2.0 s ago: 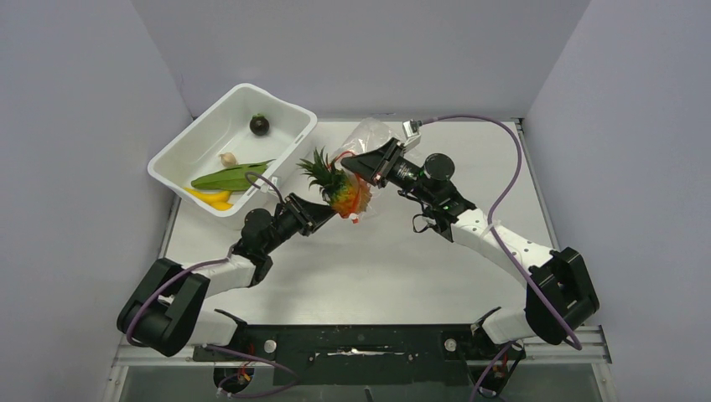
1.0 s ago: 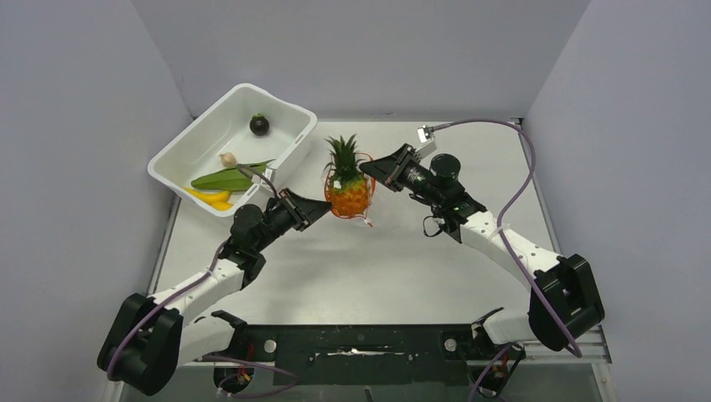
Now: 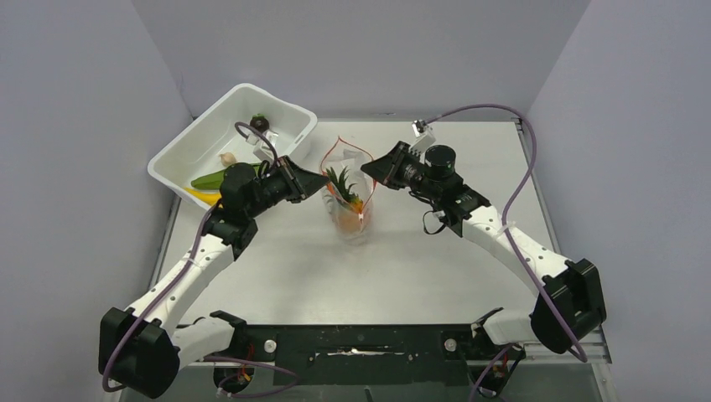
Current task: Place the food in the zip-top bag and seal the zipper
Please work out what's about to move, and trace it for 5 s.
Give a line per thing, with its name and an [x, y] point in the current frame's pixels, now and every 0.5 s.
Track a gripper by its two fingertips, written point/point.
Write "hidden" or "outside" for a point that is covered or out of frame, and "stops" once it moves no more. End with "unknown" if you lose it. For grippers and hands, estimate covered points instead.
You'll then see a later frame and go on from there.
clear zip-top bag with red zipper: [349, 190] [348, 200] [347, 209] [357, 209] [366, 209] [370, 204] [375, 199] stops
toy pineapple: [348, 207] [341, 219] [336, 231] [355, 225] [372, 219] [376, 213] [381, 207] [383, 205] stops
robot's left gripper: [328, 178]/[328, 178] [334, 177]/[334, 177] [338, 192]/[338, 192] [322, 185]/[337, 186] [260, 147]/[289, 146] [239, 139]/[261, 133] [228, 125]/[247, 119] [240, 122]/[256, 117] [248, 121]/[263, 115] [252, 127]/[267, 121] [255, 128]/[267, 122]
robot's right gripper: [364, 167]/[364, 167] [358, 179]/[358, 179] [371, 192]/[371, 192] [376, 191]/[376, 191] [381, 190]/[381, 190] [389, 187]/[389, 187] [392, 174]/[392, 174] [393, 170]/[393, 170] [395, 171]/[395, 171] stops

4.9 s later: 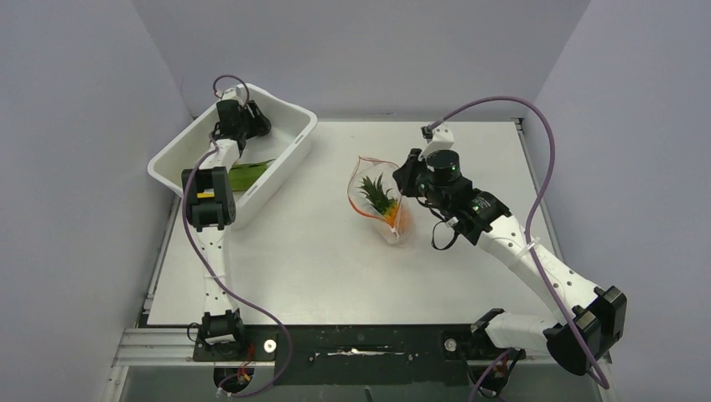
clear zip-top bag with red zipper: [378, 198] [382, 201] [377, 201] [370, 200] [367, 199] [366, 200] stops
toy pineapple: [387, 205] [388, 209] [384, 210] [379, 210] [377, 210] [374, 209] [374, 210] [371, 211] stops
dark purple mangosteen: [261, 126] [263, 133] [255, 125] [263, 134] [290, 161] [319, 175] [341, 188] [348, 197] [361, 214] [378, 227] [380, 227]
robot's left gripper: [254, 127]/[267, 122] [256, 136]/[269, 129] [244, 123]/[257, 116] [248, 134]/[262, 127] [289, 172]/[301, 169] [310, 173]/[321, 174] [332, 185]/[343, 188] [335, 190]/[347, 193] [332, 190]/[347, 195] [319, 185]/[338, 190] [279, 158]/[301, 158]
robot's right gripper: [397, 173]/[397, 173] [394, 180]/[394, 180] [387, 178]/[387, 178] [374, 174]/[374, 174] [372, 173]/[372, 173] [367, 175]/[367, 175] stops

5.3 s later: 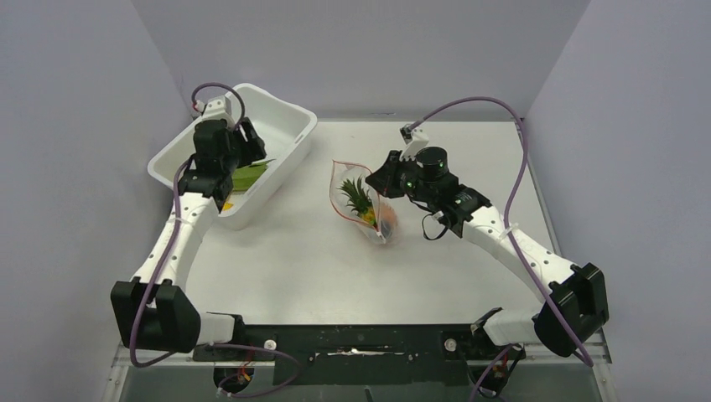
beige garlic bulb: hidden hidden [228, 159] [228, 159] hidden hidden hidden [250, 135] [259, 137] [286, 150] [323, 168]
robot's left gripper: [241, 147]/[260, 142] [218, 155]/[232, 149] [217, 156]/[230, 151] [220, 159]/[233, 154] [221, 161]/[235, 157] [224, 158]/[233, 156] [229, 153]/[238, 151] [233, 137]/[242, 135] [250, 138]/[259, 136] [278, 150]/[286, 150] [318, 167]/[325, 169]

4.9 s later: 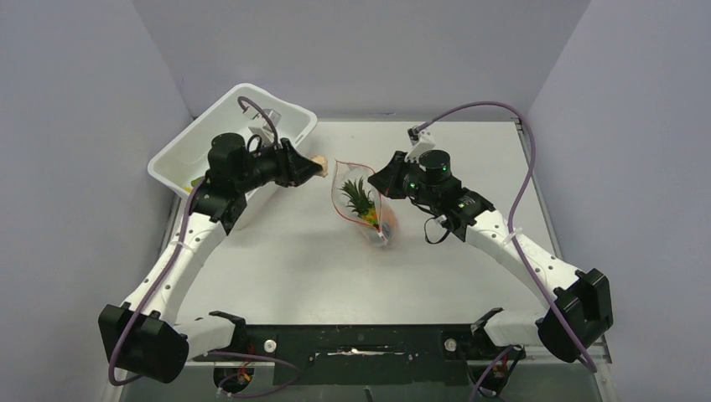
beige garlic bulb: [319, 165] [348, 184] [355, 205] [360, 219] [358, 217] [361, 220] [364, 218] [367, 216] stops
robot's left gripper: [314, 164]/[320, 166] [342, 182]/[349, 185] [344, 189]/[358, 195] [334, 182]/[353, 189] [297, 167]/[321, 171] [233, 169]/[258, 163] [220, 176]/[241, 161] [217, 169]/[229, 150] [224, 179]/[234, 161] [226, 184]/[235, 166] [229, 170]/[232, 165]

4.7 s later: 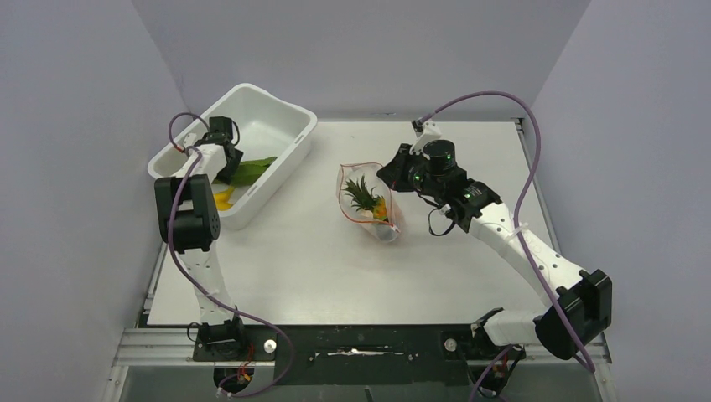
dark purple mangosteen: [383, 229] [384, 229] [383, 229] [383, 231] [382, 231] [381, 230] [379, 229] [377, 228] [377, 229] [375, 230] [369, 231]
green leafy vegetable: [234, 172] [234, 166] [234, 156] [240, 141] [250, 128] [259, 118] [287, 138] [316, 158] [333, 166] [343, 170] [344, 163]
robot's left gripper: [228, 177]/[233, 166] [230, 169]/[232, 164] [229, 156]/[232, 153] [233, 139]/[236, 136] [233, 122]/[237, 120] [244, 112]/[248, 111] [281, 136]/[285, 135] [305, 148]/[308, 148] [325, 159]/[328, 160] [333, 158]/[337, 159] [337, 153]/[341, 153]
robot's right gripper: [380, 173]/[380, 173] [382, 172]/[382, 172] [382, 172]/[382, 172] [382, 174]/[382, 174] [377, 175]/[377, 175] [373, 173]/[373, 173] [370, 171]/[370, 171] [369, 170]/[369, 170] [369, 170]/[369, 170] [365, 172]/[365, 172] [362, 172]/[362, 172]

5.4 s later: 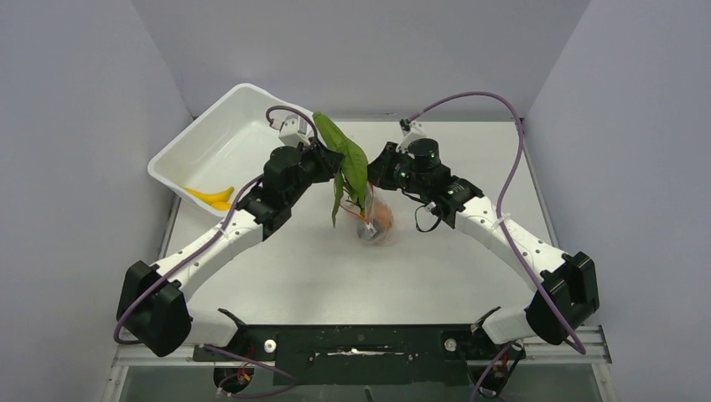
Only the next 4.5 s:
clear zip-top bag with red zipper: [366, 201] [366, 200] [366, 201] [366, 203] [366, 205] [368, 205] [375, 204] [387, 201] [400, 198] [402, 198]
toy pineapple: [373, 208] [373, 208] [374, 208] [374, 210] [375, 211] [378, 211] [382, 209] [388, 206] [394, 202] [394, 201]
dark purple mangosteen: [369, 230] [370, 229] [370, 229] [370, 229] [372, 230] [376, 232] [381, 234] [388, 235] [395, 233] [395, 232]
beige garlic bulb: hidden hidden hidden hidden hidden [361, 215] [367, 215] [378, 215] [384, 211] [385, 211]
green leafy vegetable: [344, 163] [345, 174] [346, 180] [348, 176] [342, 191] [325, 231] [317, 246] stops
robot's left gripper: [338, 155]/[341, 155] [336, 166]/[339, 166] [338, 168]/[342, 169] [338, 163]/[345, 162] [343, 168]/[343, 168] [340, 174]/[349, 172] [316, 177]/[332, 187] [316, 220]/[316, 246] [317, 231]/[313, 255] [323, 236]/[320, 249]
robot's right gripper: [362, 172]/[362, 172] [364, 171]/[364, 171] [364, 171]/[364, 171] [360, 176]/[360, 176] [360, 178]/[360, 178] [362, 179]/[362, 179] [387, 177]/[387, 177] [406, 180]/[406, 180] [425, 181]/[425, 181] [426, 181]/[426, 181]

